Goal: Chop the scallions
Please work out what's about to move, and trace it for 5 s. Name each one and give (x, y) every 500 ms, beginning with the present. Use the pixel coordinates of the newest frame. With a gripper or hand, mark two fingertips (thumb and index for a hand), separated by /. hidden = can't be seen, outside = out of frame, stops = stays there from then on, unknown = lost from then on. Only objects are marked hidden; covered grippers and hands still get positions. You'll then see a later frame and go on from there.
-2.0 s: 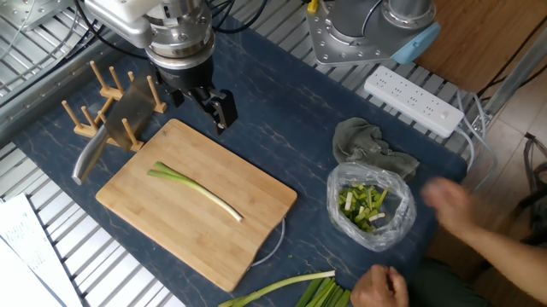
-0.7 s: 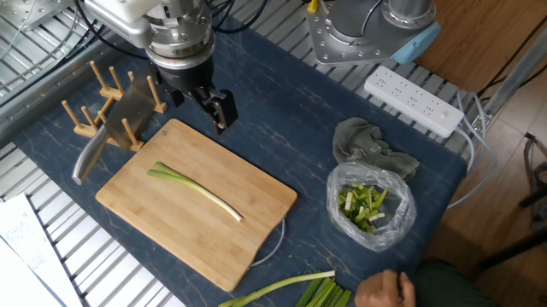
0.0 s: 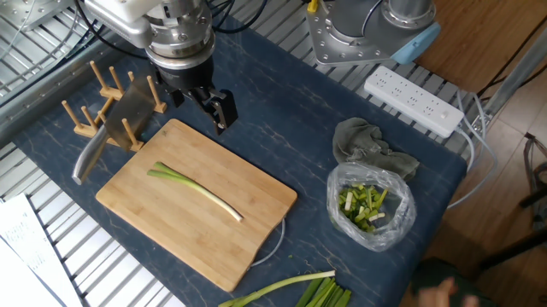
gripper: (220, 127)/(182, 102) (220, 127)/(182, 102) (205, 109)/(204, 108) (218, 97)/(217, 96) (192, 87)/(191, 87) (149, 82)/(142, 79) (124, 84)/(119, 82) (123, 85)/(119, 84) (145, 97)/(144, 96) (153, 103)/(152, 102) (151, 102)/(134, 97)

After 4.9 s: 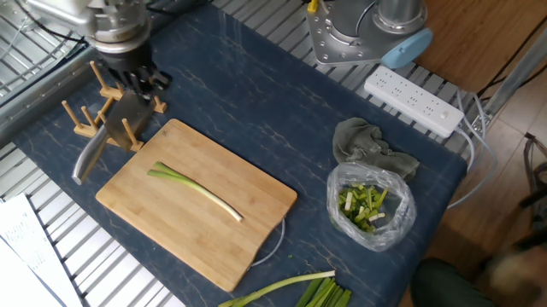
hand on the left: outside outside (418, 303)/(409, 292) (402, 276)/(391, 274) (401, 269)/(388, 269) stops
gripper: (155, 103)/(141, 98) (133, 100)/(116, 95) (121, 102)/(104, 99) (124, 107)/(106, 104) (128, 110)/(109, 108) (132, 115)/(114, 112) (138, 120)/(119, 118) (139, 121)/(125, 119) (135, 121)/(125, 119) (131, 120)/(126, 119) (129, 119)/(128, 119)

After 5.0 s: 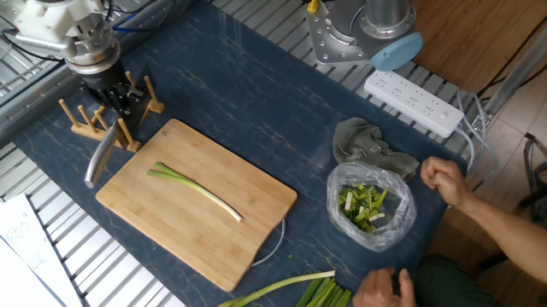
steel cleaver: (121, 124) (113, 116) (104, 110) (126, 110) (132, 135) (137, 146) (134, 148) (126, 152) (134, 156) (140, 160) (145, 162)
hand on the right: (432, 181)/(427, 172) (430, 179)/(424, 173) (430, 179)/(424, 174) (432, 179)/(425, 175) (431, 178)/(424, 174) (425, 177)/(422, 171) (422, 173)/(424, 166) stops
gripper: (129, 119)/(128, 119) (120, 112)/(119, 111) (112, 100)/(111, 99) (135, 102)/(135, 102) (136, 128)/(135, 128) (140, 141)/(139, 140) (137, 143)/(136, 143) (128, 146)/(127, 145) (137, 151)/(137, 151) (145, 155)/(145, 154) (148, 158)/(147, 158)

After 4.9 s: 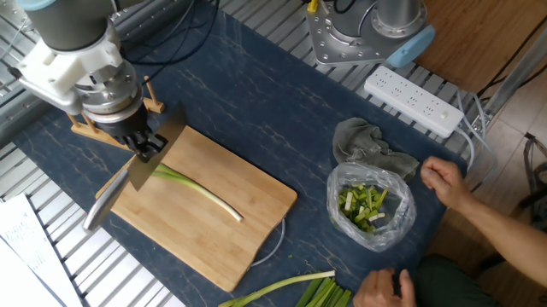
steel cleaver: (144, 162) (147, 163) (149, 162) (152, 163) (147, 170) (134, 179) (127, 183) (130, 181) (142, 176) stops
scallion stalk: (192, 186) (192, 186) (192, 186) (192, 186) (191, 189) (184, 194) stops
gripper: (148, 158)/(147, 157) (149, 159)/(148, 159) (152, 157)/(151, 157) (155, 159)/(154, 159) (153, 168)/(152, 168) (141, 175)/(140, 175) (131, 178)/(131, 178) (133, 178)/(132, 177) (149, 167)/(148, 166) stops

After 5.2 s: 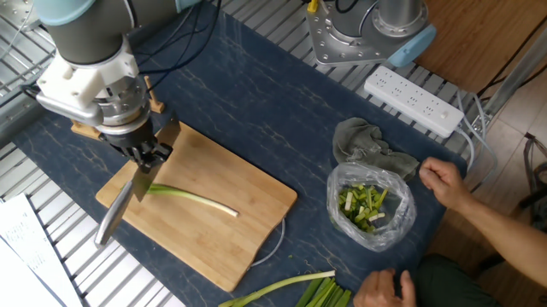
steel cleaver: (145, 173) (146, 175) (146, 176) (146, 177) (146, 171) (146, 165) (150, 169) (154, 175) stops
gripper: (149, 169)/(148, 169) (152, 174)/(151, 174) (152, 185)/(151, 185) (134, 178)/(133, 178) (130, 159)/(129, 158) (147, 157)/(146, 156) (155, 173)/(155, 173) (157, 172)/(156, 172) (159, 171)/(158, 171) (159, 171)/(158, 170) (160, 175)/(160, 175)

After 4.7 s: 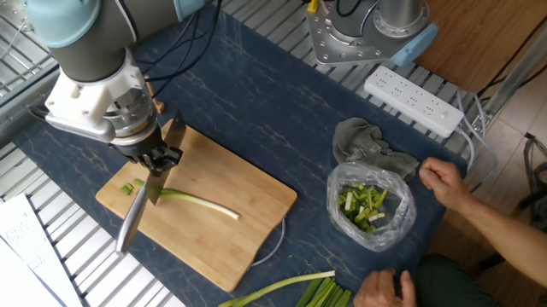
steel cleaver: (156, 177) (157, 178) (144, 180) (134, 182) (145, 184) (157, 186) (164, 187) (166, 191) (163, 194) (147, 200) (160, 192)
scallion stalk: (187, 198) (187, 198) (177, 202) (171, 205) (178, 207) (187, 209) (195, 209) (197, 211) (199, 211) (205, 210) (202, 203)
hand on the left: (405, 271)/(391, 271) (405, 271)/(391, 271) (405, 271)/(391, 271) (405, 271)/(391, 271) (317, 246)/(302, 246) (229, 221)/(214, 220) (230, 223)/(219, 221) (232, 225)/(221, 223) (233, 225)/(222, 223) (233, 223)/(222, 222) (237, 221)/(223, 221)
gripper: (160, 172)/(159, 172) (161, 178)/(160, 178) (149, 181)/(148, 181) (137, 177)/(136, 177) (144, 179)/(143, 179) (161, 182)/(160, 182) (170, 180)/(169, 180) (172, 185)/(171, 184) (167, 193)/(166, 192) (154, 195)/(153, 195) (165, 185)/(164, 185)

